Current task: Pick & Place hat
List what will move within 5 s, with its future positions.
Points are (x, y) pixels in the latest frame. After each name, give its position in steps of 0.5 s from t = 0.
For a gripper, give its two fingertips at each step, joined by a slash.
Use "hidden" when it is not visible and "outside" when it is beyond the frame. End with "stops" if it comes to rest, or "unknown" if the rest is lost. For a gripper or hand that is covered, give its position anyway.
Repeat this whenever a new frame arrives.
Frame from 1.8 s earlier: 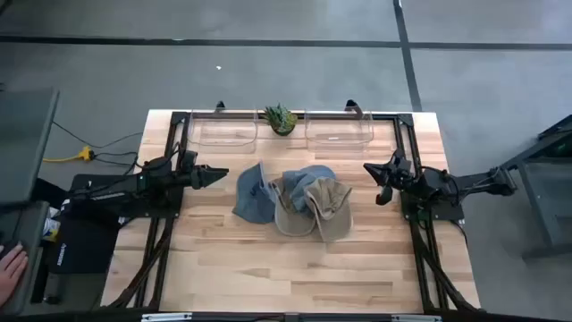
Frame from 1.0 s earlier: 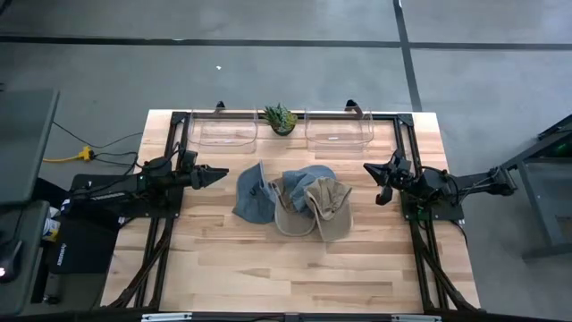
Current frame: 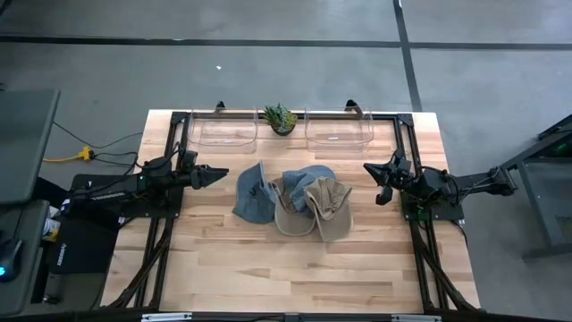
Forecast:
robot's left gripper: (228, 172)/(227, 175) (228, 172)/(227, 175) (228, 172)/(227, 175) (228, 172)/(227, 175) (228, 172)/(227, 175) (228, 172)/(227, 175) (228, 171)/(227, 173) (226, 167)/(226, 167) (225, 161)/(222, 163) (229, 153)/(228, 160) (244, 155)/(245, 174)

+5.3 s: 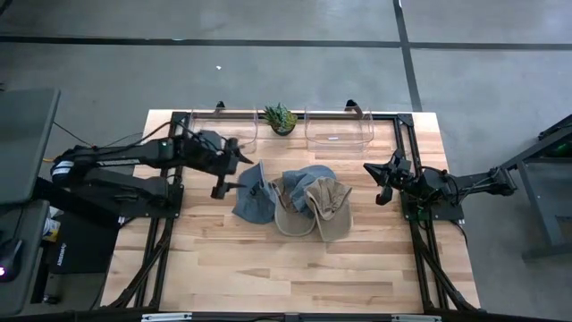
robot's left gripper: (253, 167)/(247, 187) (262, 180)/(254, 198) (265, 177)/(256, 193) (270, 178)/(260, 193) (267, 176)/(262, 185) (266, 178)/(263, 185) (265, 183)/(261, 189) (265, 183)/(262, 189) (261, 182)/(261, 182) (248, 181)/(248, 181) (238, 180)/(238, 180)

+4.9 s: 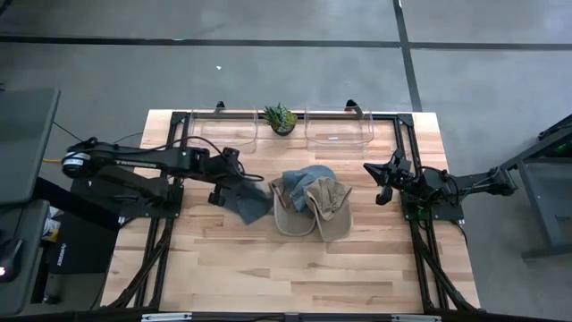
blue baseball cap: (246, 199) (244, 199) (243, 199) (240, 195) (236, 178) (235, 165) (235, 157) (235, 147) (236, 131) (231, 116) (220, 112)
robot's left gripper: (239, 179)/(239, 179) (232, 179)/(232, 179) (231, 184)/(231, 184) (228, 174)/(228, 174) (219, 160)/(219, 160) (220, 146)/(220, 146) (220, 138)/(220, 138) (219, 133)/(219, 133) (221, 115)/(221, 115) (207, 107)/(207, 107) (198, 116)/(198, 116)

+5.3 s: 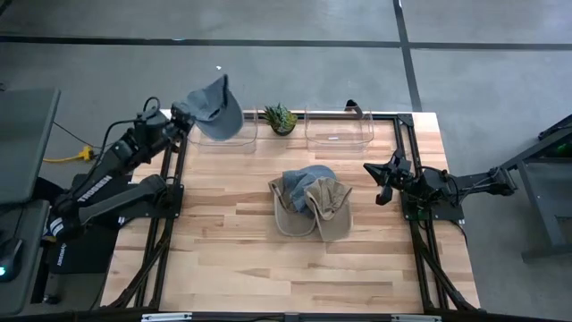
blue baseball cap: (214, 109) (216, 108) (218, 108) (220, 111) (217, 116) (215, 117) (216, 119) (219, 120) stops
robot's left gripper: (195, 116)/(195, 116) (192, 112)/(192, 112) (207, 122)/(207, 122) (208, 128)/(208, 128) (209, 135)/(209, 135) (206, 133)/(206, 133) (213, 136)/(213, 136) (220, 138)/(220, 138) stops

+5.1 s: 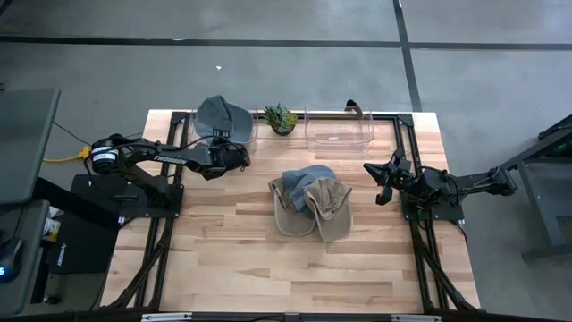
blue baseball cap: (223, 121) (227, 122) (230, 124) (230, 126) stops
robot's left gripper: (224, 139)/(224, 138) (226, 141)/(227, 134) (228, 141)/(228, 134) (226, 137)/(226, 130) (229, 136)/(228, 128) (229, 137)/(228, 129) (228, 140)/(228, 125) (225, 134)/(225, 119) (236, 137)/(240, 125) (246, 153)/(253, 144) (246, 175)/(255, 171)

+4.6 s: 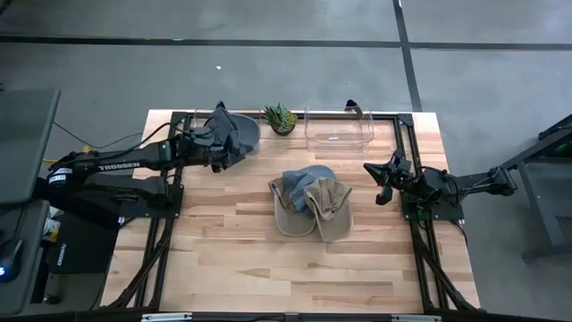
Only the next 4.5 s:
robot's left gripper: (245, 157)/(253, 149) (246, 180)/(256, 177) (251, 198)/(262, 194) (261, 199)/(271, 192) (270, 190)/(278, 178) (269, 186)/(281, 177) (268, 185)/(285, 180) (268, 192)/(284, 187) stops

